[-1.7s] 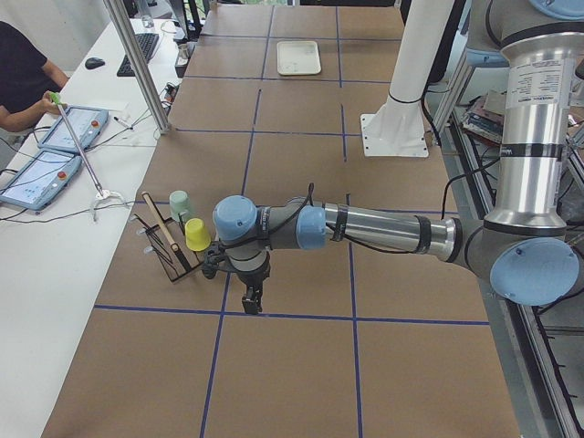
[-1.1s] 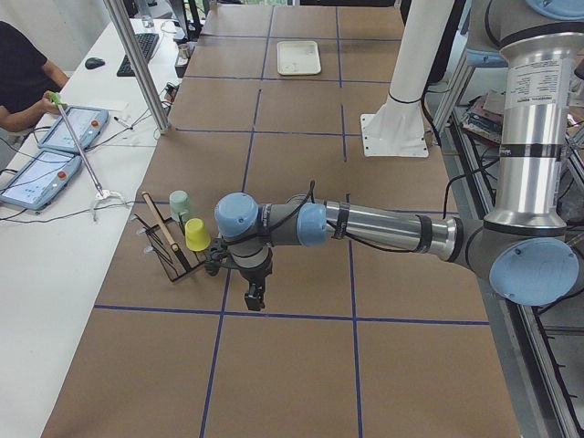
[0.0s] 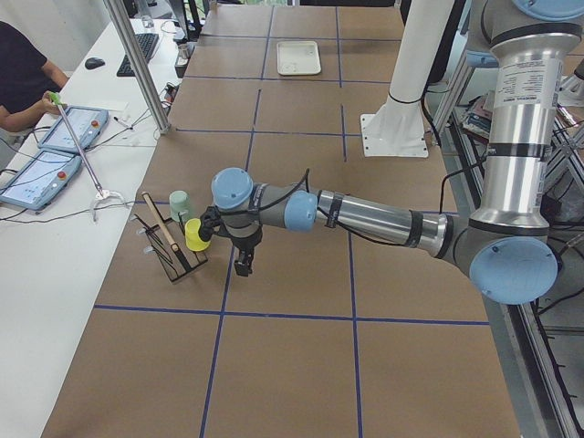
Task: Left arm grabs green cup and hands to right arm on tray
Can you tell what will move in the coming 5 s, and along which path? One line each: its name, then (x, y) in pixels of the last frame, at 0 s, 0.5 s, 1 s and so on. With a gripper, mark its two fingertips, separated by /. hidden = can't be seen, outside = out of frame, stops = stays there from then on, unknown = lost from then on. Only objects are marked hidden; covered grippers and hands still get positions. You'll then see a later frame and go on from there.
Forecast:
pale green cup: (181, 206) (181, 206) (181, 206) (181, 206) (181, 206) (181, 206) (181, 206) (181, 206) (181, 205) (182, 201) (188, 186)
robot's left gripper: (250, 274)/(258, 245) (221, 211)/(229, 186) (211, 176)/(214, 155) (185, 180)/(188, 162) (167, 197)/(171, 180) (167, 203)/(170, 186) (172, 206)/(174, 189) (176, 210)/(178, 192) (179, 212)/(181, 196) (180, 208)/(182, 196) (186, 189)/(188, 176)

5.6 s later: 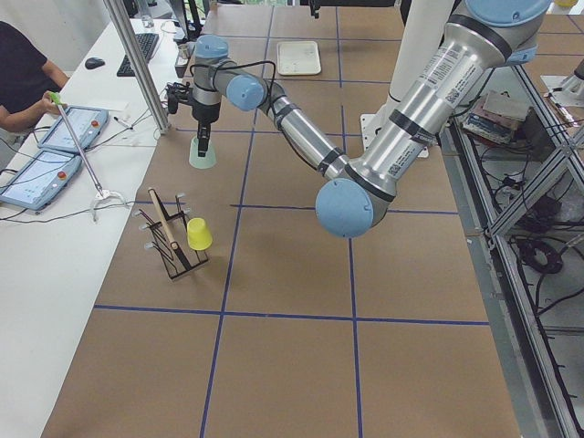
pale green cup: (203, 152) (234, 124) (265, 96) (289, 73) (307, 66) (318, 61) (320, 58) stops
robot's left gripper: (204, 154)/(204, 141) (239, 134)/(235, 120) (270, 103)/(263, 88) (290, 84)/(282, 68) (312, 79)/(303, 64) (323, 74)/(314, 59) (322, 71)/(313, 57) stops
robot's right gripper: (315, 22)/(312, 20) (305, 54)/(304, 51) (309, 66)/(310, 69) (323, 45)/(323, 59) (320, 30)/(320, 49) (320, 28)/(320, 49) (324, 28)/(324, 50) (323, 27)/(324, 50) (317, 26)/(318, 50) (319, 29)/(320, 52) (322, 31)/(322, 53)

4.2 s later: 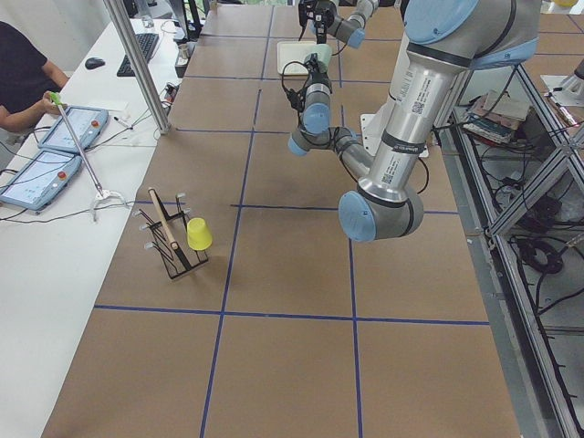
pale green cup: (321, 56) (322, 55) (322, 55) (323, 55) (322, 56) (321, 57) (314, 58) (297, 58) (285, 60) (279, 48) (281, 38)
robot's left gripper: (323, 69)/(314, 55) (323, 68)/(314, 54) (323, 68)/(315, 54) (323, 68)/(315, 54) (325, 72)/(312, 52) (323, 72)/(310, 52) (318, 77)/(305, 57) (314, 83)/(302, 64) (300, 96)/(290, 75) (282, 114)/(275, 91) (262, 142)/(258, 118)
robot's right gripper: (316, 27)/(317, 51) (321, 30)/(322, 53) (322, 36)/(323, 51) (322, 43)/(322, 47) (322, 46)/(323, 47) (322, 47)/(322, 48) (313, 50)/(313, 51) (294, 49)/(294, 50) (282, 55)/(282, 56) (278, 43)/(278, 43) (289, 35)/(290, 35)

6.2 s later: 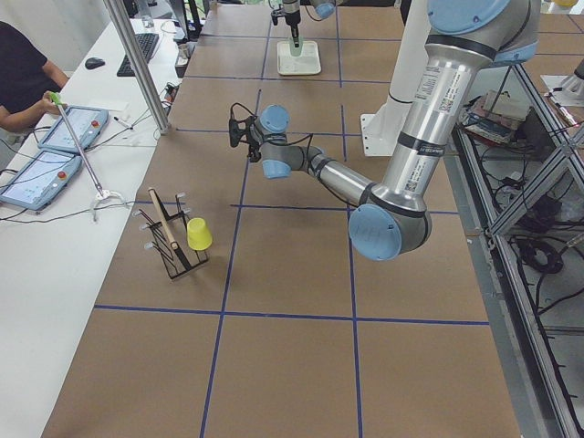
robot's left gripper: (249, 156)/(247, 132) (248, 155)/(246, 132) (245, 158)/(243, 134) (237, 191)/(241, 167) (221, 227)/(232, 201) (201, 264)/(219, 236) (216, 291)/(231, 261) (239, 300)/(249, 267) (256, 291)/(262, 258) (272, 298)/(277, 266) (281, 307)/(285, 274)
robot's right gripper: (297, 48)/(297, 48) (298, 52)/(298, 48) (294, 39)/(293, 31) (292, 14)/(291, 6) (299, 2)/outside outside outside outside stops

